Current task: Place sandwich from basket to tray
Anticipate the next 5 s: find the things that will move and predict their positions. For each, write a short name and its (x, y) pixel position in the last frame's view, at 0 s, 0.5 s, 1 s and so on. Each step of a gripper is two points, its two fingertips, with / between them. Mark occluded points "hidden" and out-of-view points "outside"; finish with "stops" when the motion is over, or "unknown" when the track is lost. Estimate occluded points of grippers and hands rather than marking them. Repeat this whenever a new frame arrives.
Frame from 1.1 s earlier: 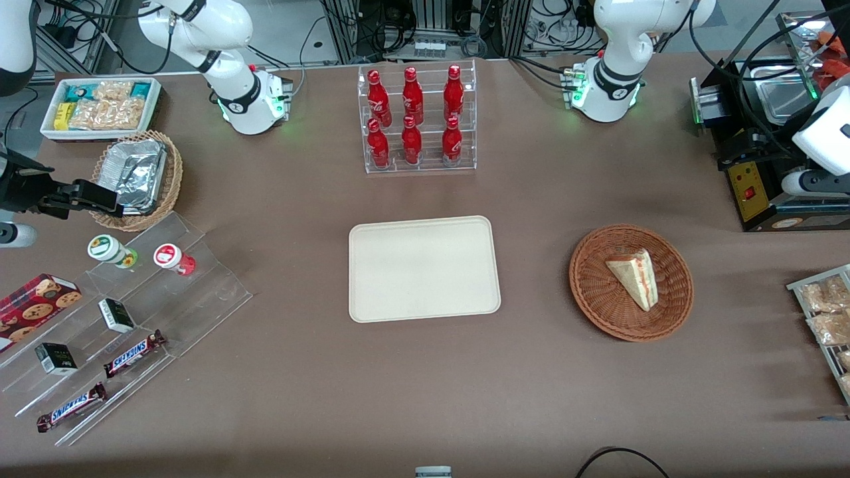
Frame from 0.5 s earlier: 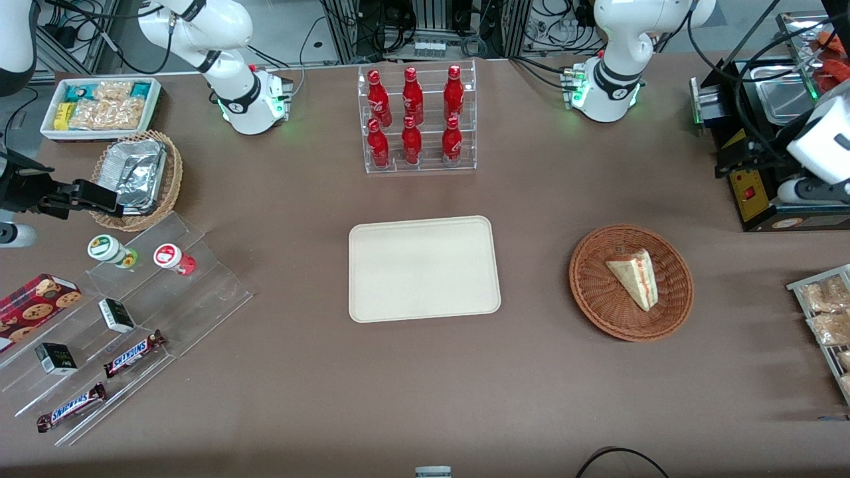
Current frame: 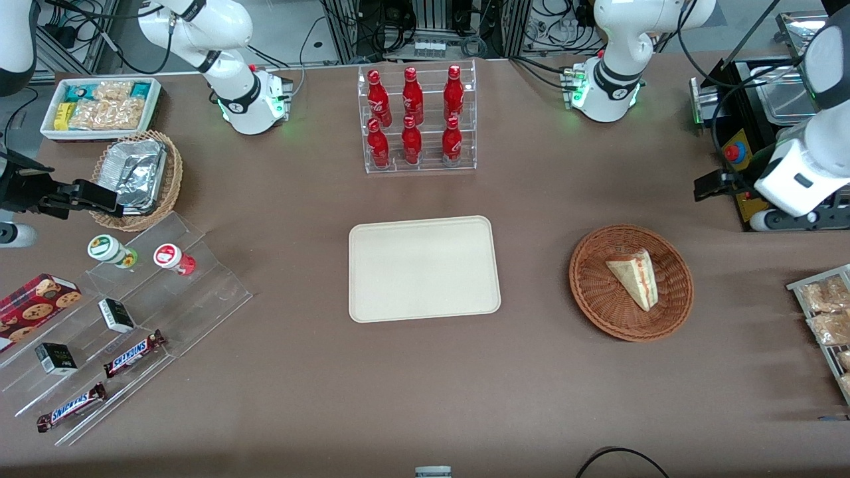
triangular sandwich: (636, 278) (636, 278) (636, 278) (636, 278) (636, 278) (636, 278) (636, 278) (632, 275) (615, 268) (555, 270) (496, 271)
gripper: (698, 196)/(748, 194) (673, 217)/(717, 212) (658, 232)/(696, 222) (651, 253)/(684, 236) (636, 267)/(667, 249) (627, 276)/(657, 259) (627, 273)/(649, 261) (632, 264)/(640, 259) (618, 256)/(624, 254) (551, 243)/(557, 243) (476, 247)/(482, 247)

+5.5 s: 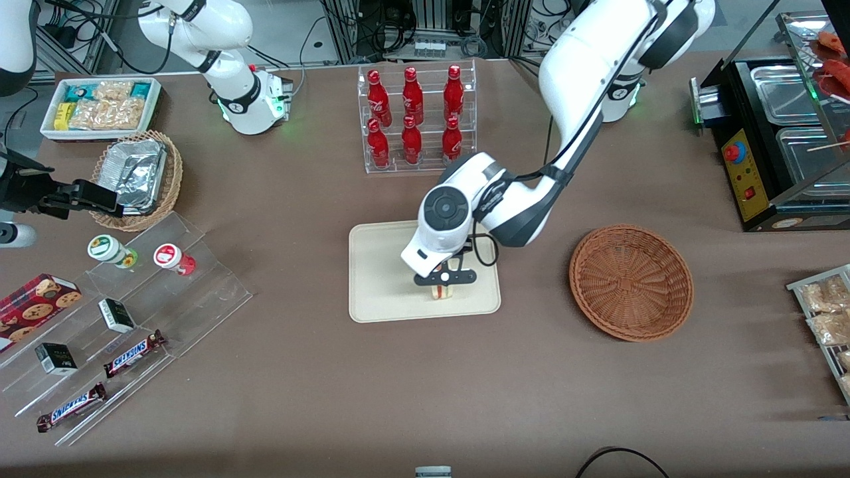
gripper: (439, 255)/(445, 255) (429, 260)/(434, 260) (428, 260)/(433, 259) (428, 260)/(433, 259) (419, 261)/(441, 258) (413, 261)/(451, 257) (449, 265)/(491, 264) (526, 266)/(571, 272) (574, 259)/(622, 266) (640, 216)/(689, 225) (693, 174)/(747, 179)

